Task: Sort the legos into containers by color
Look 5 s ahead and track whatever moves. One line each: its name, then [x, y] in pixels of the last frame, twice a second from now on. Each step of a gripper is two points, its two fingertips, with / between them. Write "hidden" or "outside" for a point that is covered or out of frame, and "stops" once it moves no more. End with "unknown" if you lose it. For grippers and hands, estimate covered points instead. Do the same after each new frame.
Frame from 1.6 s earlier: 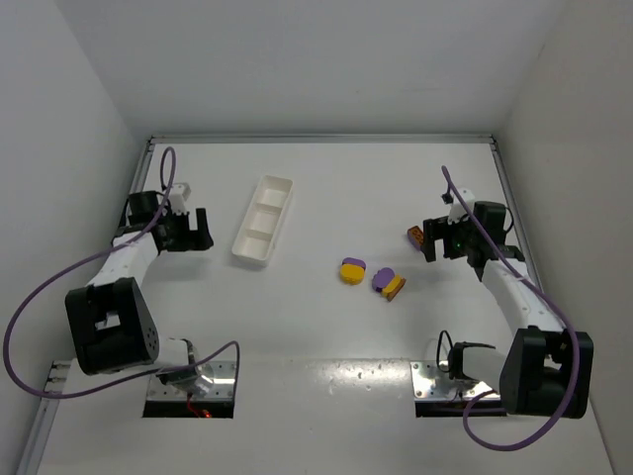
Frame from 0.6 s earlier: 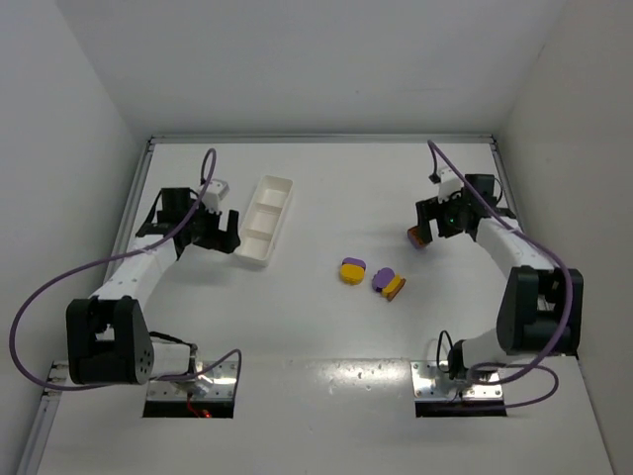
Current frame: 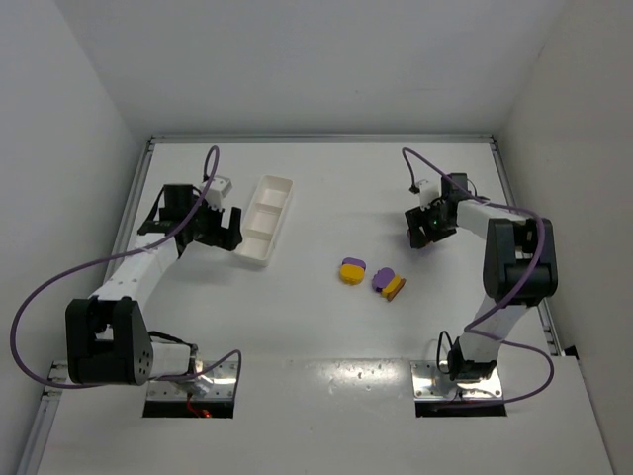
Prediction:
brown rectangular lego plate: [416, 236] [419, 236] [418, 234] [400, 228] [362, 220] [351, 226] [347, 231] [347, 236] [365, 219] [385, 202] [382, 205]
purple rectangular lego brick: [414, 239] [415, 238] [413, 237] [395, 231] [358, 224] [346, 229] [343, 235] [343, 239] [340, 247] [337, 256] hidden
robot's left gripper: [214, 229]/[242, 239] [214, 229]/[242, 239] [214, 229]/[243, 239] [241, 224]/[261, 241] [303, 228]/[308, 246] [328, 222]/[337, 236] [338, 230]/[343, 244] [343, 235]/[345, 242] [345, 230]/[347, 237] [322, 242]/[327, 250] [250, 231]/[261, 238]
robot's right gripper: [412, 245]/[430, 237] [413, 239]/[426, 232] [414, 236]/[420, 233] [390, 218]/[395, 215] [355, 222]/[355, 221] [347, 224]/[347, 223] [343, 230]/[342, 228] [342, 235]/[341, 233] [349, 227]/[348, 224] [383, 202]/[382, 200] [378, 203]/[380, 201]

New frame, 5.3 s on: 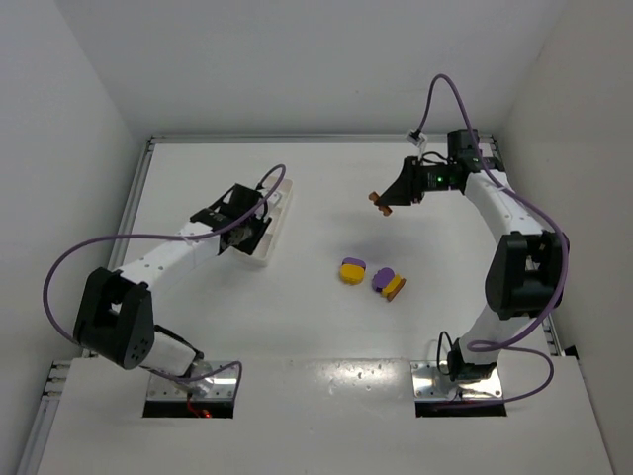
brown rectangular lego plate: [380, 204] [377, 205] [324, 192] [275, 202] [265, 212] [265, 219] [265, 222] hidden [265, 222] stops
robot's left gripper: [241, 239]/[251, 245] [240, 236]/[258, 246] [214, 201]/[238, 206] [187, 198]/[210, 196] [192, 199]/[213, 197] [195, 202]/[216, 200] [204, 206]/[224, 207] [267, 221]/[283, 234] [307, 257]/[327, 270] [342, 263]/[368, 274] [343, 266]/[373, 278]
robot's right gripper: [377, 201]/[379, 199] [374, 202]/[376, 200] [326, 182]/[330, 179] [266, 204]/[271, 200] [260, 207]/[264, 203] [256, 217]/[269, 206] [257, 196]/[272, 182] [384, 198]/[404, 188] [420, 228]/[444, 221] [427, 234]/[451, 229] [428, 234]/[451, 231]

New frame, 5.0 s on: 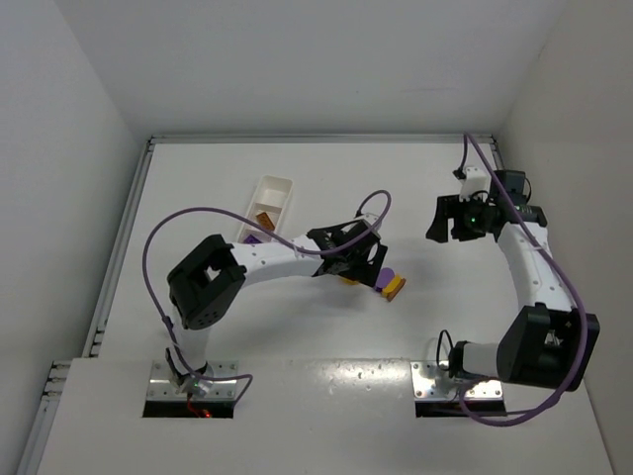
yellow rounded lego brick: [351, 273] [351, 273] [351, 273] [340, 284] hidden [345, 278] [345, 278] hidden hidden hidden [272, 190]
thin purple lego plate: hidden hidden hidden hidden hidden [356, 275] [356, 275] [379, 250] [395, 238] [401, 236] [401, 237]
robot's left gripper: [343, 267]/[372, 279] [338, 270]/[367, 281] [340, 268]/[362, 275] [335, 274]/[354, 287] [334, 276]/[345, 296] [344, 270]/[354, 290] [343, 270]/[353, 290] [328, 269]/[340, 289] [282, 214]/[300, 227] [270, 190]/[288, 197] [266, 184]/[284, 189]
robot's right gripper: [428, 234]/[451, 231] [431, 234]/[452, 232] [431, 235]/[452, 234] [414, 242]/[429, 242] [379, 250]/[386, 251] [354, 266]/[360, 267] [352, 270]/[355, 270] [377, 245]/[379, 246] [399, 232]/[402, 233] stops

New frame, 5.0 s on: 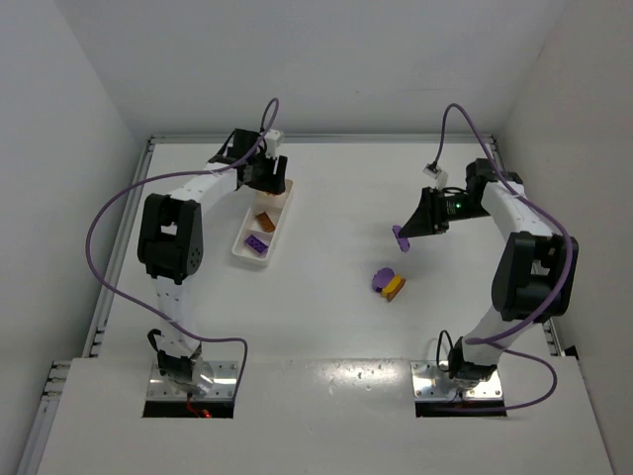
thin purple lego plate: [401, 237] [358, 223] [294, 235] [262, 238] [255, 241] [257, 245] [257, 243] [257, 242] hidden hidden hidden
robot's left gripper: [266, 184]/[284, 189] [242, 160]/[271, 164] [161, 149]/[197, 149] [168, 191]/[196, 186] [169, 193]/[197, 189] [170, 192]/[197, 188] [170, 190]/[195, 186] [291, 204]/[307, 221] [365, 255]/[360, 284] [379, 257]/[368, 286] [385, 262]/[373, 290]
robot's right gripper: [400, 234]/[404, 235] [382, 224]/[386, 223] [283, 236]/[287, 231] [259, 231]/[264, 226] [247, 240]/[253, 235] [246, 244]/[258, 231] [265, 213]/[281, 199] [411, 205]/[437, 199] [461, 235]/[491, 238] [467, 241]/[491, 250] [468, 242]/[489, 253]

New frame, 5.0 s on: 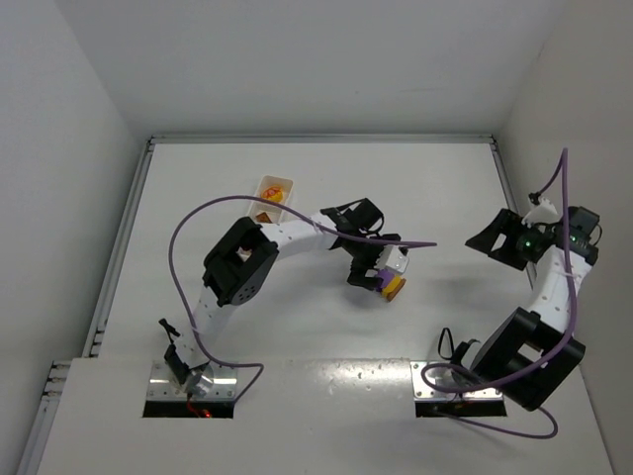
purple round lego piece: [383, 279] [383, 279] [383, 279] hidden [344, 233] [349, 234] [342, 231] [299, 217] hidden hidden hidden
narrow yellow lego brick: [391, 286] [391, 287] [384, 282] [364, 257] [356, 232] [360, 235] [367, 233] [386, 225] stops
thin brown lego plate: [397, 289] [396, 291] [389, 285] [370, 258] [363, 231] [367, 235] [374, 233] [394, 227] stops
robot's left gripper: [387, 262]/[374, 290] [393, 270]/[379, 298] [390, 276]/[380, 296] [348, 239]/[351, 261] [342, 224]/[350, 246] [350, 228]/[357, 250] [352, 225]/[358, 247] [298, 211]/[311, 230] [257, 225]/[275, 239] [247, 234]/[266, 245] [246, 235]/[268, 248]
robot's right gripper: [468, 242]/[489, 253] [470, 242]/[489, 253] [468, 241]/[486, 252] [441, 234]/[448, 245] [382, 227]/[384, 233] [360, 236]/[362, 241] [362, 236]/[363, 239] [388, 225]/[389, 228] stops

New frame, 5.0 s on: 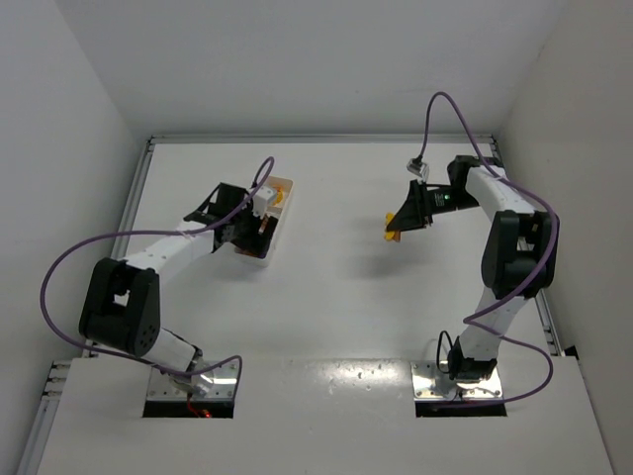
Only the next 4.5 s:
narrow yellow lego brick: [389, 227] [380, 228] [351, 244] [342, 252] [341, 254] [341, 256] [340, 257] stops
thin brown lego plate: [397, 228] [387, 229] [359, 243] [350, 251] [349, 252] [349, 254] [348, 255] [345, 257] [345, 256] [355, 247]
robot's left gripper: [246, 235]/[268, 248] [285, 230]/[294, 243] [325, 232]/[326, 243] [338, 236]/[339, 247] [341, 239]/[341, 247] [341, 243]/[341, 248] [340, 246]/[339, 251] [336, 246]/[336, 251] stops
robot's right gripper: [388, 229]/[389, 230] [379, 231]/[380, 232] [344, 253]/[343, 251] [340, 256]/[339, 254] [339, 258]/[338, 256] [340, 259]/[339, 257] [339, 261]/[338, 259] [341, 264]/[340, 261] [342, 262]/[341, 260] [354, 249]/[354, 247]

